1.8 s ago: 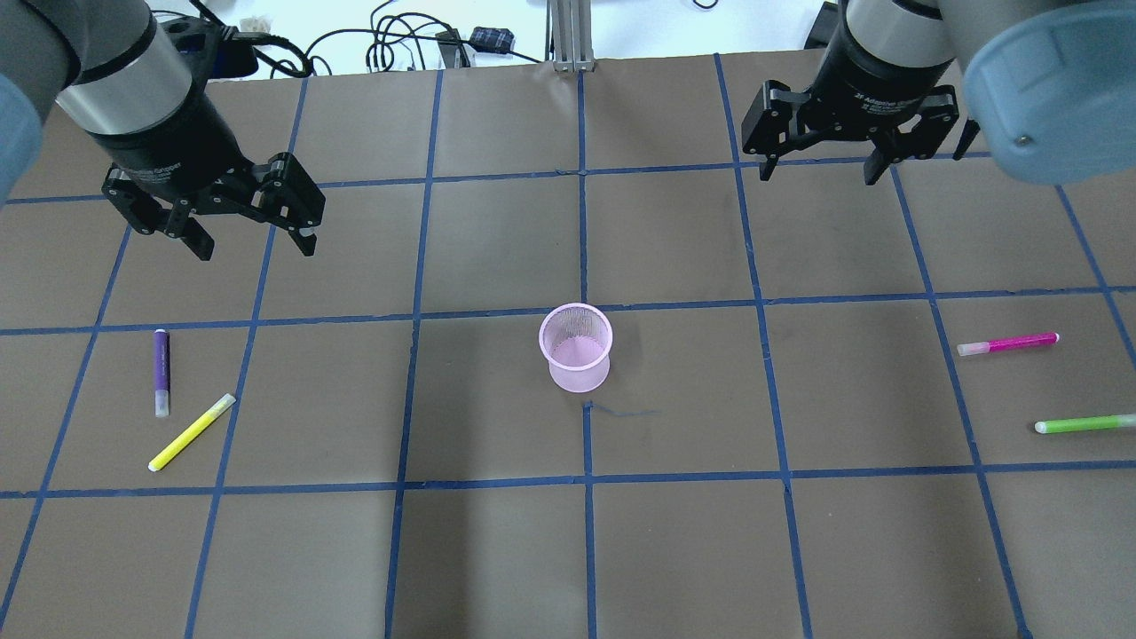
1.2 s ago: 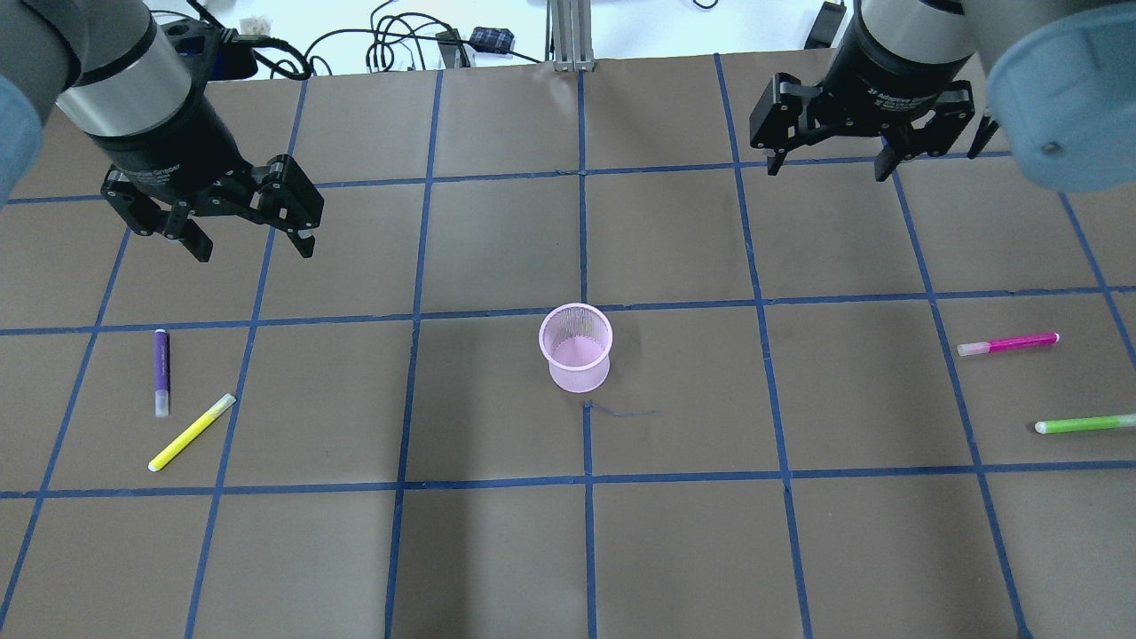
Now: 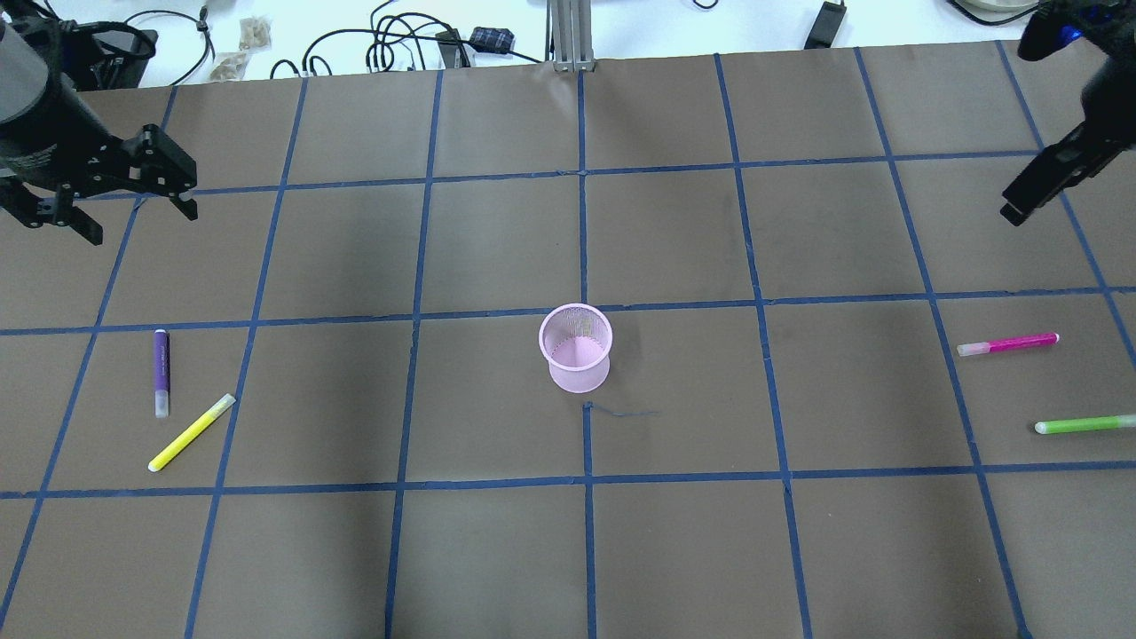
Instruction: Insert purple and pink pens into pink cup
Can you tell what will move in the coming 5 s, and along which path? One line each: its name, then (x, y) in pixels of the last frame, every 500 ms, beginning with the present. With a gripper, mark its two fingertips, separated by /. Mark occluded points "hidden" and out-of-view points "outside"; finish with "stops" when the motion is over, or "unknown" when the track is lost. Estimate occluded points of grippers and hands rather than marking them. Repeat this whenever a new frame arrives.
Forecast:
purple pen: (162, 373) (162, 373) (162, 373) (162, 373) (162, 373) (162, 373) (162, 373) (162, 373) (162, 373) (156, 368) (125, 344)
pink pen: (1008, 344) (1008, 344) (1008, 344) (1008, 344) (1008, 344) (1008, 344) (1008, 340) (1017, 319) (1040, 279) (990, 240) (835, 222)
robot's left gripper: (106, 239)/(193, 217) (28, 286)/(106, 262) (66, 312)/(134, 292) (100, 327)/(162, 307) (116, 334)/(176, 314) (127, 342)/(185, 323) (131, 345)/(186, 327) (148, 344)/(178, 334) (153, 346)/(177, 337) (160, 346)/(171, 342) (131, 321)/(143, 317)
robot's right gripper: (1012, 217)/(1082, 173) (1071, 280)/(1100, 224) (1090, 318)/(1094, 259) (1059, 339)/(1042, 279) (1044, 343)/(1022, 288) (1036, 350)/(1014, 301) (1032, 342)/(1017, 310) (1040, 335)/(1034, 324) (1078, 281)/(1073, 269) (1031, 205)/(1025, 192) (890, 190)/(884, 178)

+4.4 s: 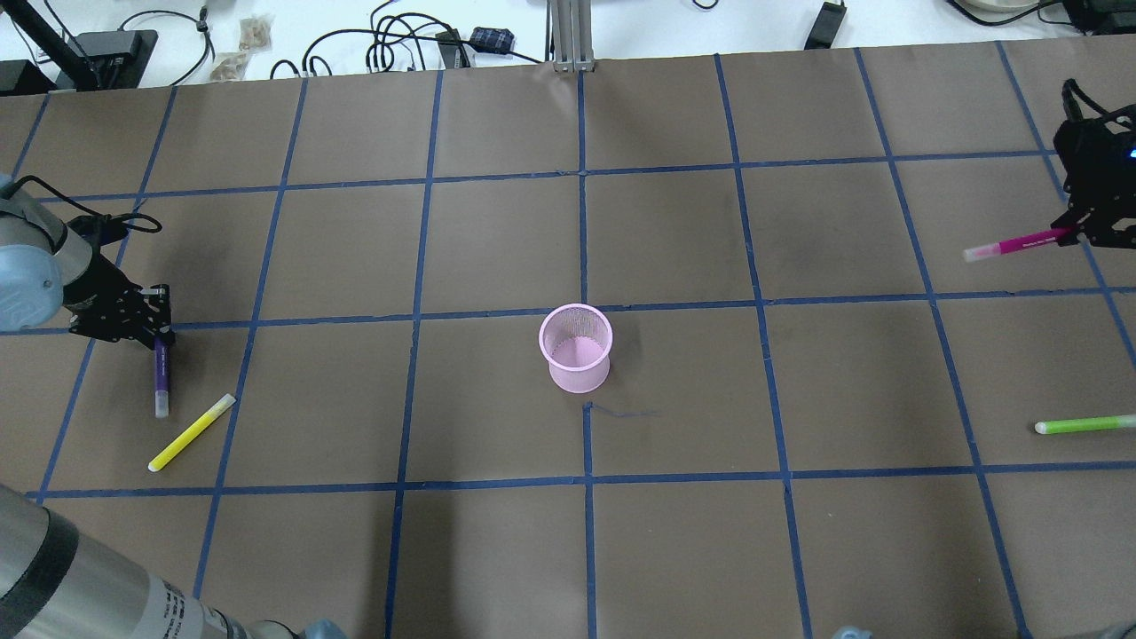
purple pen: (162, 373) (130, 348) (100, 320) (100, 286) (154, 254) (204, 240) (220, 238) (319, 222) (451, 211) (524, 239) (548, 275)
pink pen: (1017, 243) (861, 225) (722, 231) (653, 273) (625, 309) (613, 330) hidden hidden (588, 344) stops
robot's left gripper: (160, 346)/(171, 342) (140, 328)/(152, 325) (95, 289)/(107, 286) (84, 249)/(98, 246) (146, 210)/(159, 206) (190, 199)/(203, 195) (203, 201)/(216, 196) (282, 172)/(294, 166) (424, 172)/(437, 165) (493, 193)/(505, 186) (524, 228)/(537, 222)
robot's right gripper: (1045, 216)/(1039, 204) (919, 187)/(912, 175) (766, 223)/(763, 209) (689, 274)/(689, 261) (640, 317)/(640, 304) (629, 333)/(629, 319) (630, 338)/(630, 305) (685, 282)/(696, 213) (790, 227)/(822, 160) (790, 193)/(870, 156) (763, 174)/(856, 170)

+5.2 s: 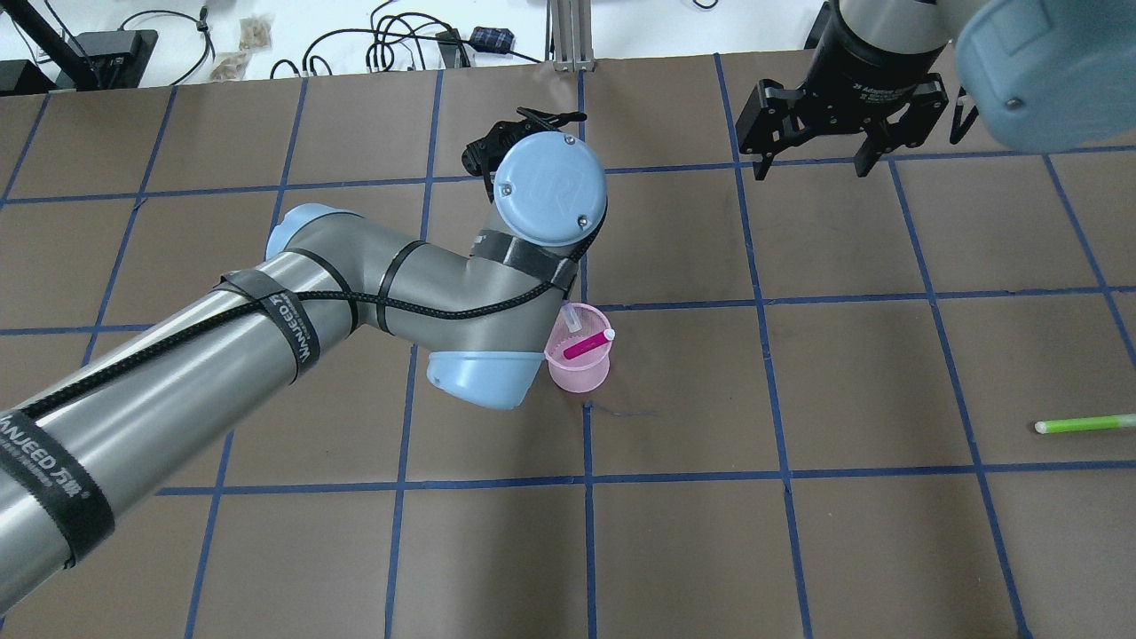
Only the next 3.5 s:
purple pen: (557, 293) (564, 312) hidden hidden hidden hidden (568, 337) (568, 337)
robot's left gripper: (530, 245)/(542, 239) (535, 263)/(548, 258) (535, 274)/(547, 269) (541, 284)/(553, 278) (532, 292)/(572, 276) (508, 270)/(575, 246) (422, 216)/(496, 198) (321, 203)/(398, 191)

